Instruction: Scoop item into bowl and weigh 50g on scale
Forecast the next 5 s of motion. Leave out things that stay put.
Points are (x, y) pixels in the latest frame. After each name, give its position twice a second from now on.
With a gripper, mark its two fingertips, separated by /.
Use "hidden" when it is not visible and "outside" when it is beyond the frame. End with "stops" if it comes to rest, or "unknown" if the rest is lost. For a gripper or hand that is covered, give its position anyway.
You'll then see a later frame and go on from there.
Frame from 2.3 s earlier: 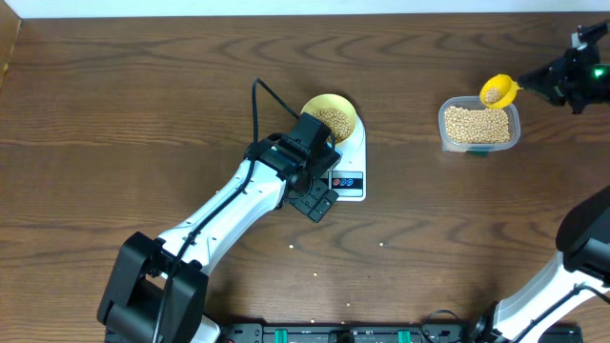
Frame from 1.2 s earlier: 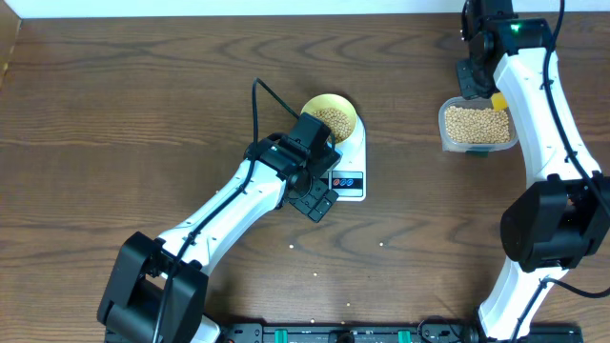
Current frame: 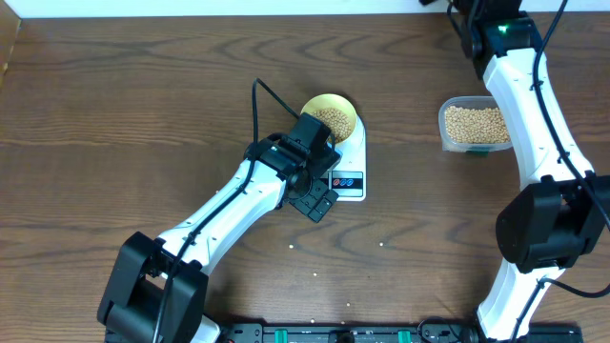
yellow measuring scoop: hidden hidden hidden hidden hidden hidden hidden (450, 24) (495, 67) (504, 81) (500, 91)
robot's left gripper: (291, 179)/(325, 207) (291, 179)/(324, 207) (289, 178)/(323, 206) (289, 178)/(322, 206) (287, 157)/(323, 180) (204, 107)/(245, 102) (202, 106)/(242, 101) (275, 142)/(310, 163) (298, 177)/(329, 205) (288, 188)/(321, 213) (281, 181)/(316, 205)
robot's right gripper: outside outside outside outside outside outside outside (454, 19)/(454, 19) (502, 65)/(502, 65) (506, 70)/(506, 70) (498, 81)/(498, 81)

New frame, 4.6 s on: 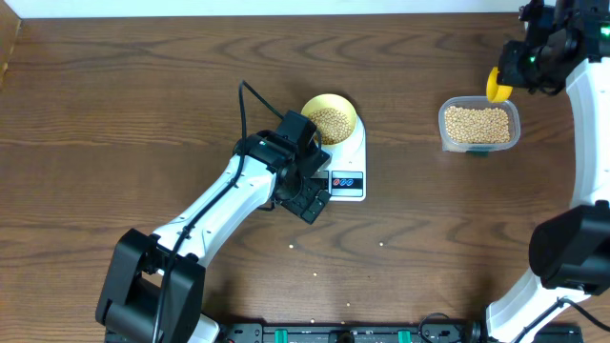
yellow measuring scoop: (504, 82) (499, 93) (491, 114) (490, 115) (501, 114) (473, 94) (436, 71) (382, 68) (352, 75) (341, 79) (343, 77)
robot's right gripper: (504, 73)/(504, 73) (497, 83)/(497, 83) (487, 108)/(487, 108) (485, 104)/(485, 104) (506, 106)/(506, 106) (506, 87)/(506, 87) (438, 64)/(438, 64) (386, 60)/(386, 60) (352, 73)/(352, 73) (342, 77)/(342, 77) (343, 76)/(343, 76)

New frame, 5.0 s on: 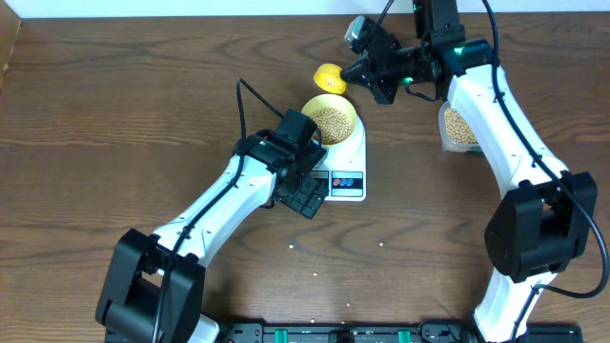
yellow measuring scoop: (343, 77) (351, 71) (375, 52) (376, 22) (376, 21) (404, 53) (465, 94) (495, 118) stops
robot's right gripper: (343, 76)/(343, 76) (356, 64)/(356, 64) (379, 46)/(379, 46) (382, 19)/(382, 19) (383, 20)/(383, 20) (413, 48)/(413, 48) (473, 88)/(473, 88) (504, 112)/(504, 112) (495, 113)/(497, 114) (477, 109)/(509, 118) (473, 93)/(517, 106)

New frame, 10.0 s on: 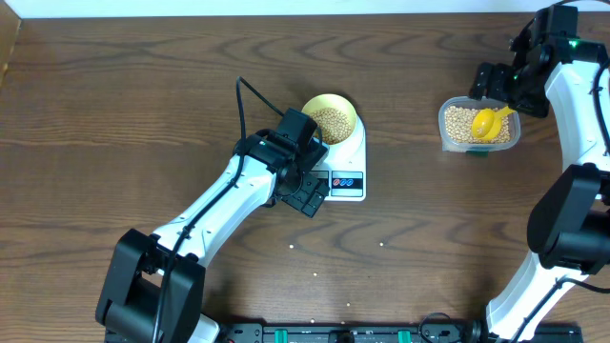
robot's right gripper: (473, 93)/(517, 106) (473, 93)/(517, 106) (473, 93)/(517, 106) (478, 79)/(524, 89) (490, 47)/(536, 60) stops

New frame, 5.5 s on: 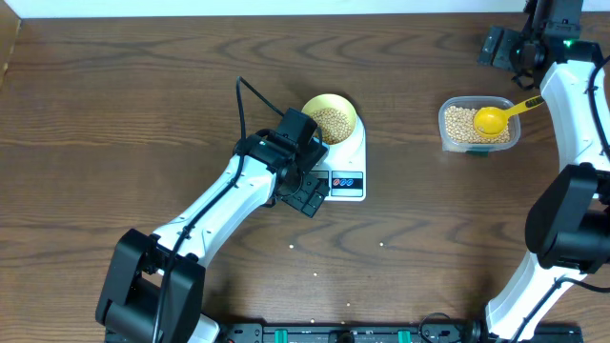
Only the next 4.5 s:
robot's right gripper: (487, 46)/(533, 59) (487, 46)/(533, 59) (487, 46)/(533, 59) (487, 46)/(533, 59) (487, 46)/(533, 59) (455, 48)/(502, 56) (421, 58)/(485, 49) (437, 62)/(505, 55) (433, 95)/(494, 91) (452, 139)/(509, 137)

